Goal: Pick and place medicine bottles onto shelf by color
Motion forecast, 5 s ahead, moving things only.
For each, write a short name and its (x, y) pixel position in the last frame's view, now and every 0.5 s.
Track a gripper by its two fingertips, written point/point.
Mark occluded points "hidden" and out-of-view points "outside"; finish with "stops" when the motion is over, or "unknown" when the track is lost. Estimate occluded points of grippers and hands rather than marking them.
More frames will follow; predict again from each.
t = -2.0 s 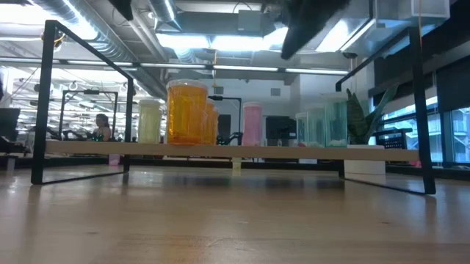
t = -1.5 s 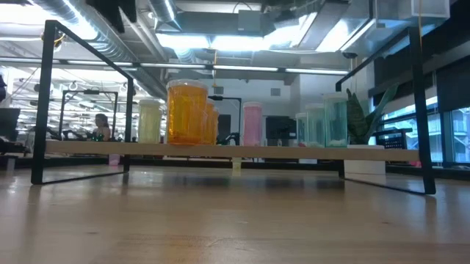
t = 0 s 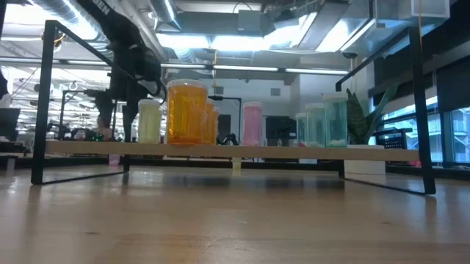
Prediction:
robot's left gripper: (109, 126)/(126, 130) (112, 136)/(129, 139) (113, 142)/(130, 146) (114, 143)/(131, 146) (115, 143)/(132, 145) (114, 139)/(132, 141) (112, 141)/(131, 143) (114, 142)/(132, 144) (114, 138)/(132, 140) (112, 144)/(130, 148) (111, 147)/(127, 151)

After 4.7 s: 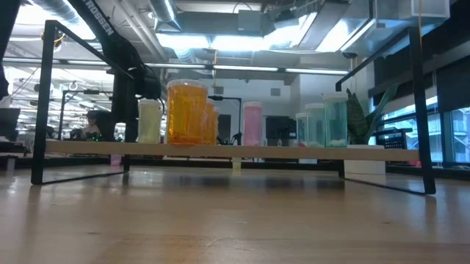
pink pill bottle: (116, 153) (116, 153) (114, 153) (115, 149) (123, 110) (125, 53) hidden hidden hidden (75, 67) (98, 89)
robot's left gripper: (111, 147)/(129, 150) (113, 147)/(126, 150) (113, 148)/(122, 150) (114, 147)/(120, 149) (124, 108)/(130, 108) (128, 56)/(132, 54) outside outside outside (81, 31)/(56, 7) (151, 106)/(146, 97)

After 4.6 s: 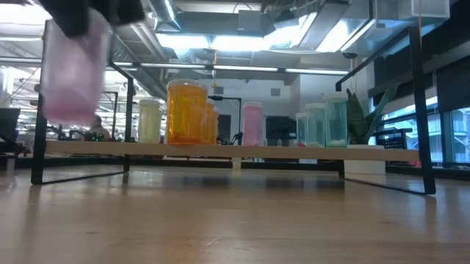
pink pill bottle: (75, 67) (104, 95) (134, 124) (144, 142) (141, 153) (139, 159) stops
robot's left gripper: (96, 55)/(76, 35) (154, 111)/(149, 103) (158, 120)/(154, 112) (157, 129)/(153, 124) (155, 133)/(150, 128) (158, 136)/(149, 129) (162, 90)/(156, 59) outside outside outside outside
robot's right gripper: outside outside outside outside outside outside outside outside outside outside (135, 51)/(131, 61)

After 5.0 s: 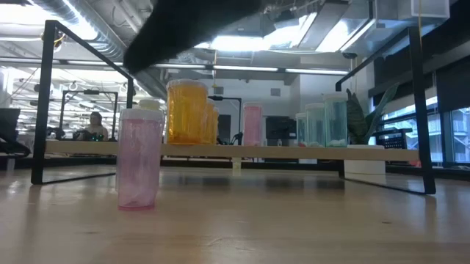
pink pill bottle: (140, 159) (140, 159) (140, 159) (140, 159) (148, 131) (199, 23) (277, 14) (328, 7) (356, 17) (329, 12) (289, 31)
robot's right gripper: (135, 51)/(131, 61) (135, 88)/(130, 94) (140, 117)/(132, 116) (138, 136)/(133, 130) (139, 122)/(135, 120) outside outside outside outside outside outside/(259, 4)

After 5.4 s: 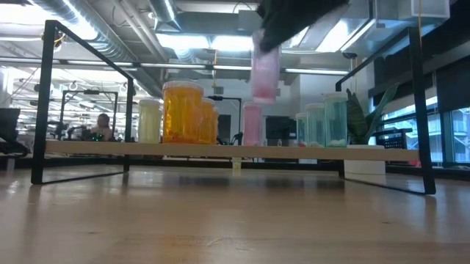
pink pill bottle: (266, 67) (257, 104) (262, 117) stops
robot's left gripper: outside outside outside outside outside outside outside (153, 15)/(157, 2) (192, 51)/(195, 42) (222, 95)/(222, 91) (238, 115)/(239, 116)
robot's right gripper: (263, 43)/(255, 50) (257, 87)/(251, 89) (261, 103)/(255, 104) (261, 102)/(253, 104) (251, 91)/(244, 94) (247, 49)/(240, 58) outside/(262, 2) outside outside outside outside

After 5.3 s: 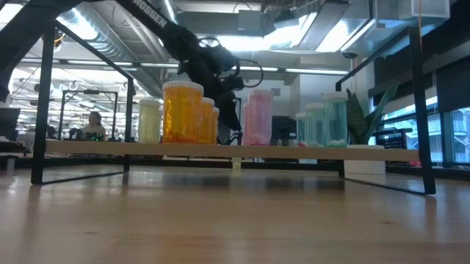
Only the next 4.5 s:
robot's left gripper: (237, 126)/(241, 127) (232, 134)/(237, 136) (233, 137)/(238, 138) (234, 143)/(239, 145) (236, 147)/(240, 149) (237, 147)/(241, 149) (237, 148)/(240, 150) (235, 150)/(237, 151) stops

